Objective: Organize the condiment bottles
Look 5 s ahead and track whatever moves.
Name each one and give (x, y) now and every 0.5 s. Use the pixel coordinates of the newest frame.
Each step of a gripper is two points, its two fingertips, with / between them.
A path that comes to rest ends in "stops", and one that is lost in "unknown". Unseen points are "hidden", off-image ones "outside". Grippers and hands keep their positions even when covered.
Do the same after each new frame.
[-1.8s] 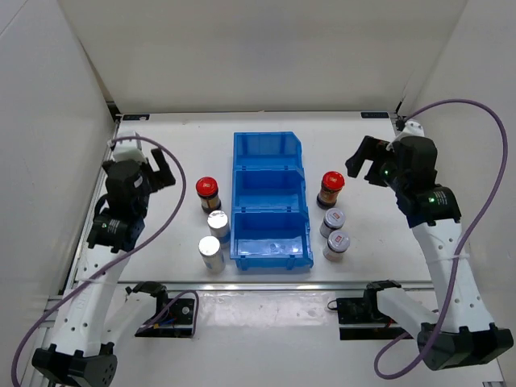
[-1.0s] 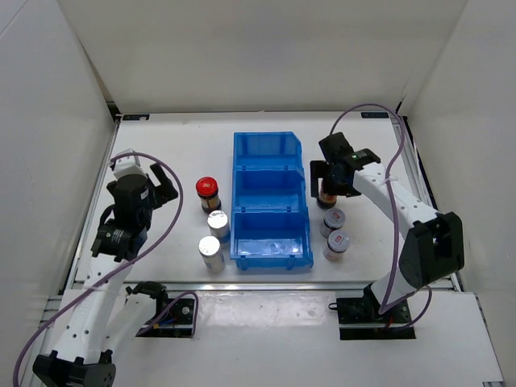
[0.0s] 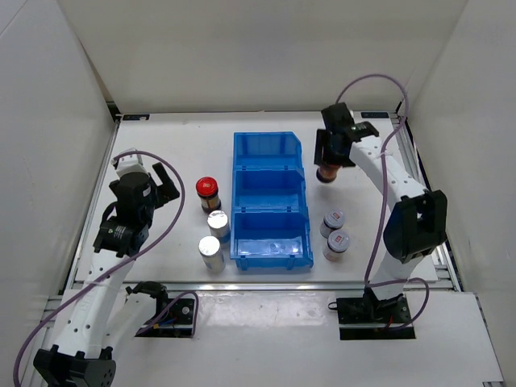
red-lidded sauce jar: (329, 165) (285, 138) (288, 156) stops
red-lidded sauce jar: (208, 194) (208, 194) (208, 194) (208, 194) (208, 194) (208, 194) (227, 163) (252, 135) (255, 152) stops
robot's left gripper: (143, 192)/(170, 181) (146, 193)/(173, 183) (151, 194)/(178, 185) (163, 187)/(190, 182) (194, 178)/(220, 178) (198, 187)/(218, 186) (197, 142)/(220, 140) (242, 135)/(262, 136) (245, 146)/(269, 148) (205, 122)/(236, 124) (164, 176)/(194, 175)
robot's right gripper: (321, 164)/(342, 165) (276, 145)/(296, 143) (273, 159)/(298, 155) (307, 137)/(339, 137) (309, 185)/(339, 182) (309, 194)/(338, 189) (320, 201)/(350, 198) (327, 207)/(358, 204) (322, 214)/(352, 213) (316, 220)/(345, 221) (323, 220)/(343, 221)

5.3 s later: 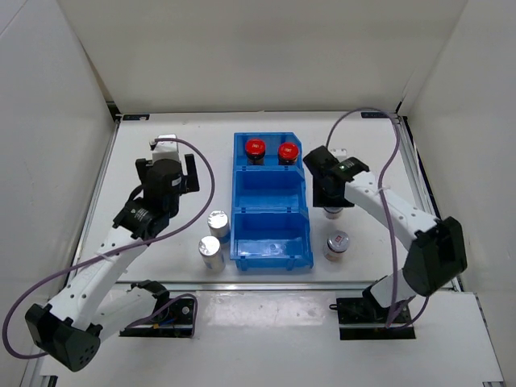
grey-lidded small jar: (334, 205) (297, 192) (291, 198) (291, 198) (291, 198) (291, 198) (291, 198) (291, 198) (291, 198) hidden hidden
grey-lidded small jar: (336, 245) (336, 245) (336, 245) (336, 245) (334, 235) (325, 197) (272, 191) (260, 192) (257, 193) hidden hidden
robot's left gripper: (158, 174)/(189, 172) (160, 176)/(191, 173) (161, 176)/(191, 173) (161, 175)/(191, 172) (162, 175)/(192, 172) (162, 175)/(192, 172) (162, 176)/(193, 173) (167, 177)/(197, 175) (155, 176)/(186, 171) (143, 178)/(173, 169) (143, 178)/(174, 169)
robot's right gripper: (324, 205)/(344, 205) (285, 195)/(305, 192) (281, 194)/(308, 191) (324, 219)/(353, 227) (328, 242)/(347, 249) (321, 194)/(342, 199) (256, 193)/(275, 189) (246, 194)/(270, 189) (226, 181)/(253, 170) (208, 223)/(231, 207) (210, 226)/(229, 213)

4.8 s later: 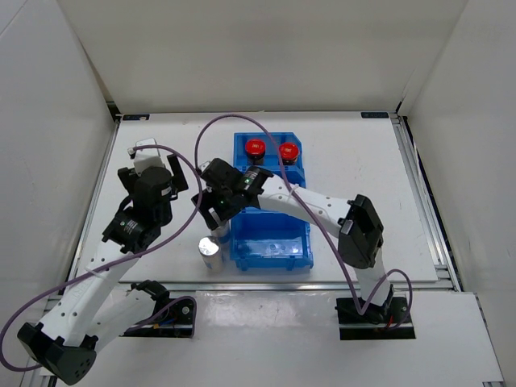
silver-capped shaker bottle: (219, 227) (221, 220) (260, 191) hidden hidden (295, 238) stops
silver-capped shaker bottle: (211, 254) (211, 254) (211, 254) (211, 254) (211, 254) (211, 254) (211, 254) (211, 242) (228, 214) hidden (255, 229)
robot's left gripper: (143, 178)/(174, 169) (142, 178)/(173, 169) (141, 178)/(172, 169) (144, 178)/(175, 170) (160, 179)/(190, 173) (187, 207)/(215, 204) (198, 245)/(225, 242) (197, 252)/(218, 248) (209, 201)/(232, 200) (248, 224)/(269, 228) (244, 227)/(270, 232)
robot's right gripper: (209, 226)/(230, 211) (212, 218)/(227, 207) (251, 184)/(271, 174) (294, 231)/(313, 223) (287, 240)/(305, 233) (280, 237)/(308, 229) (288, 229)/(318, 222) (298, 225)/(329, 219) (314, 223)/(346, 219) (320, 225)/(353, 221) (318, 229)/(351, 223)

